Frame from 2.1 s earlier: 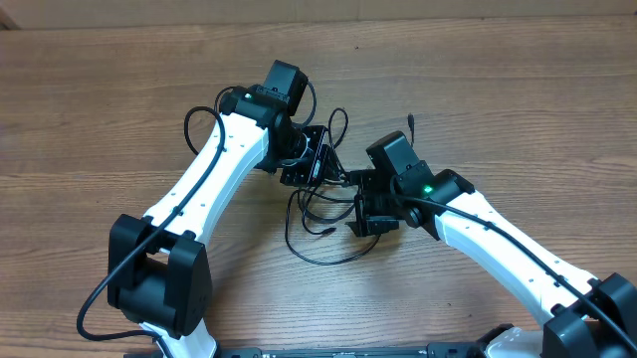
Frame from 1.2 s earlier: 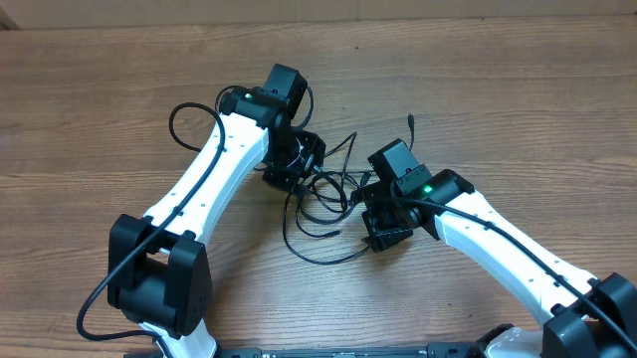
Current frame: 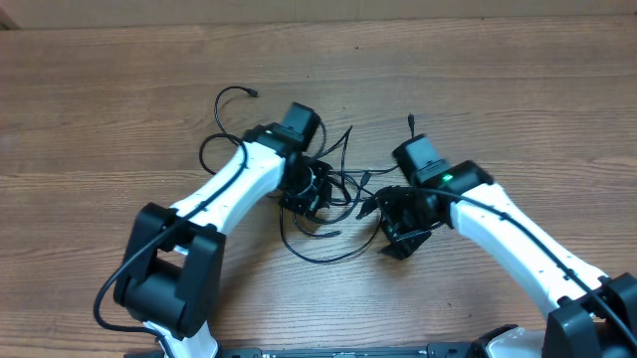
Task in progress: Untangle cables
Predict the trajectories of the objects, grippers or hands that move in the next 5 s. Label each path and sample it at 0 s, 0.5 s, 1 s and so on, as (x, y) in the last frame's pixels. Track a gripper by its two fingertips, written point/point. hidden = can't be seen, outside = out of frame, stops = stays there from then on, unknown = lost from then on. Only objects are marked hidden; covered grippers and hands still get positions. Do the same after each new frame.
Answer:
black cable with silver plug: (311, 161) (305, 159) (297, 159) (299, 161) (301, 162) (304, 164) (310, 168) (322, 168) (337, 167) (352, 166) (357, 168)
robot's left gripper: (327, 204)/(328, 204) (324, 192)/(324, 192) (295, 188)/(295, 188) (299, 185)/(299, 184) (306, 187)/(306, 186) (315, 182)/(315, 182) (333, 177)/(334, 177) (296, 156)/(296, 155) (250, 137)/(250, 137) (240, 159)/(255, 125) (326, 142)/(342, 129)
robot's right gripper: (361, 219)/(381, 248) (339, 215)/(362, 224) (342, 177)/(347, 179) (332, 153)/(345, 159) (320, 162)/(331, 167) (322, 171)/(322, 171) (331, 181)/(331, 181) (339, 196)/(339, 196) (360, 198)/(360, 198) (408, 101)/(408, 101) (402, 111)/(402, 111)

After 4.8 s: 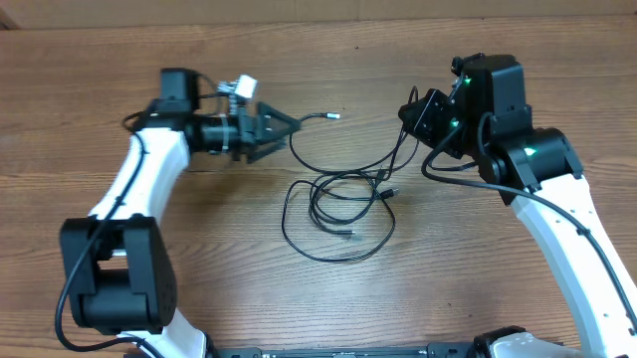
black cable with silver plug: (358, 165) (356, 172) (352, 176) (349, 175) (346, 173) (350, 162) (317, 124) (233, 101) (130, 96) (131, 136) (138, 127)
black cable with black plugs: (339, 217) (339, 217) (338, 216) (338, 216) (338, 216) (337, 215) (338, 216) (351, 219) (368, 223) (375, 227) (374, 229)
thin black USB cable: (358, 187) (358, 187) (358, 187) (358, 187) (358, 187) (358, 187) (356, 185) (368, 193) (379, 196) stops
robot's left gripper: (290, 143)/(303, 126) (367, 154)/(389, 158) (354, 145)/(377, 151) (364, 145)/(381, 154) (390, 148)/(399, 156) (377, 139)/(377, 139) (321, 84)/(321, 84) (250, 66)/(250, 66) (94, 45)/(94, 45) (133, 85)/(133, 85) (148, 109)/(148, 109)
robot's right gripper: (404, 113)/(404, 113) (403, 114)/(403, 114) (404, 117)/(404, 117) (399, 110)/(399, 110) (380, 118)/(380, 118) (408, 133)/(429, 157) (363, 147)/(395, 168) (344, 186)/(367, 197) (372, 183)/(398, 196) (365, 178)/(404, 198) (350, 183)/(388, 204)

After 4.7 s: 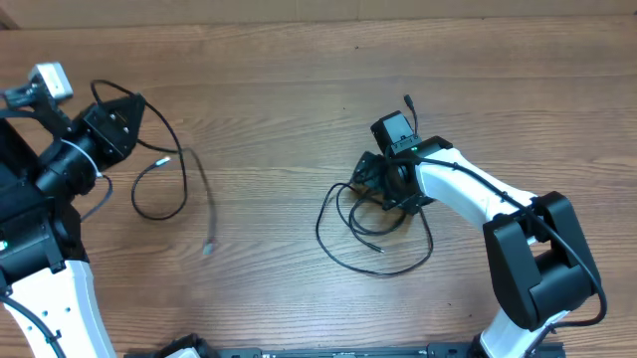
black cable with silver plug: (161, 161) (123, 104) (85, 48) (84, 46) (109, 78) (113, 82) (113, 82) (113, 82) hidden (113, 82) (113, 82)
thin black USB cable: (382, 195) (381, 196) (381, 197) (380, 197) (380, 197) (380, 197) (380, 197) (379, 196) (378, 195) (375, 193) (365, 189)
robot's left gripper: (144, 103)/(145, 103) (138, 97)/(138, 97) outside (43, 10)/(43, 10) (63, 92)/(97, 61) (1, 44)/outside (89, 91)/(122, 50) (157, 96)/(201, 71) (172, 150)/(222, 138) (274, 199)/(317, 203) (315, 217)/(350, 219)
robot's right gripper: (357, 181)/(395, 202) (349, 183)/(387, 205) (348, 184)/(386, 205) (348, 184)/(385, 206) (348, 184)/(385, 206) (348, 184)/(385, 206) (348, 184)/(385, 206) (351, 193)/(391, 210) (388, 150)/(436, 168) (406, 150)/(456, 170) (408, 157)/(458, 177)

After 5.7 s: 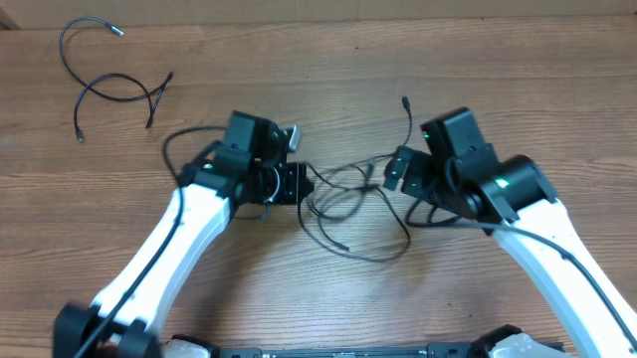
black cable with black plugs: (355, 211) (346, 198) (336, 186) (323, 173) (318, 175) (322, 182) (328, 182) (331, 182) (332, 190) (333, 197) (329, 217)
thin black USB cable: (352, 183) (349, 180) (346, 178) (342, 175) (344, 171) stops
robot's left gripper: (313, 188)/(314, 188) (343, 169)/(343, 169) (318, 154)/(318, 154) (308, 143)/(308, 143) (292, 147)/(292, 147) (303, 167)/(304, 167) (309, 167)/(309, 167) (307, 159)/(312, 164) (306, 159)/(314, 169) (319, 168)/(323, 180) (321, 160)/(326, 172)
robot's right gripper: (389, 171)/(438, 189) (355, 178)/(398, 194) (366, 190)/(409, 204) (361, 222)/(396, 242) (376, 216)/(377, 216) (372, 179)/(372, 179) (357, 188)/(357, 188) (348, 202)/(349, 202) (345, 211)/(345, 211) stops

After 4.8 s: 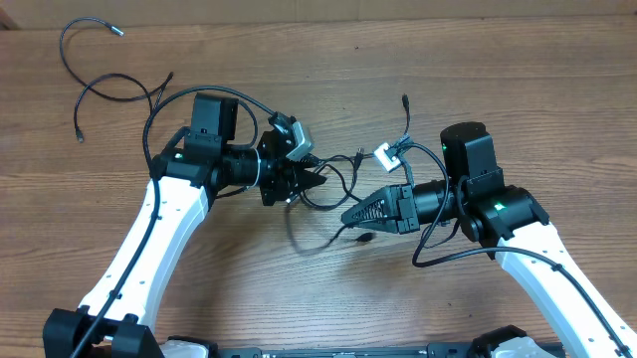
black cable with black plugs: (330, 214) (327, 223) (326, 225) (330, 214) (343, 178) (348, 165) (343, 173) (326, 179) (317, 182) (321, 189) (325, 195)
robot's left gripper: (320, 165)/(325, 179) (317, 151)/(333, 168) (334, 174)/(361, 159) (309, 172)/(330, 142) (281, 208)/(291, 164) (287, 227)/(307, 182) (310, 185)/(324, 139) (319, 172)/(330, 126) (325, 161)/(331, 136) (319, 170)/(333, 128) (307, 201)/(330, 161)
robot's right gripper: (345, 219)/(345, 219) (345, 209)/(345, 209) (346, 205)/(347, 204) (354, 202)/(355, 202) (370, 163)/(371, 163) (370, 152)/(370, 152) (361, 168)/(362, 168) (336, 190)/(336, 190) (323, 199)/(323, 199) stops

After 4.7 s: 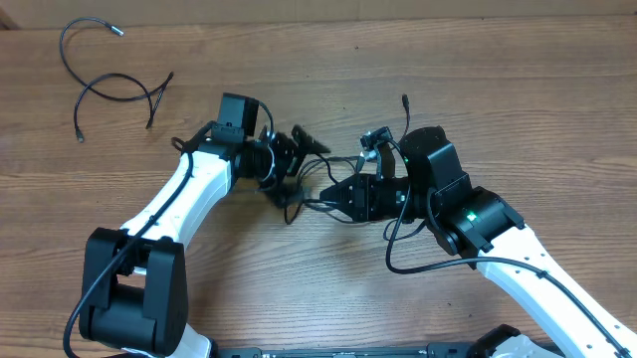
black cable with black plugs: (323, 193) (325, 196) (327, 199) (333, 204) (342, 202) (339, 167) (330, 157) (320, 147) (308, 156) (301, 164) (290, 166)
robot's left gripper: (308, 192)/(329, 151) (311, 201)/(329, 161) (317, 188)/(325, 162) (322, 201)/(332, 153) (324, 190)/(330, 141) (247, 192)/(258, 148) (264, 203)/(267, 156) (274, 169)/(266, 123) (310, 177)/(305, 129) (309, 154)/(307, 121) (288, 141)/(289, 126)
robot's right gripper: (324, 197)/(325, 197) (325, 195)/(326, 195) (324, 197)/(325, 197) (328, 196)/(329, 196) (337, 186)/(338, 187) (353, 140)/(354, 140) (342, 143)/(343, 144) (327, 155)/(327, 156) (301, 160)/(301, 161) (283, 190)/(283, 191) (282, 195)/(291, 199)

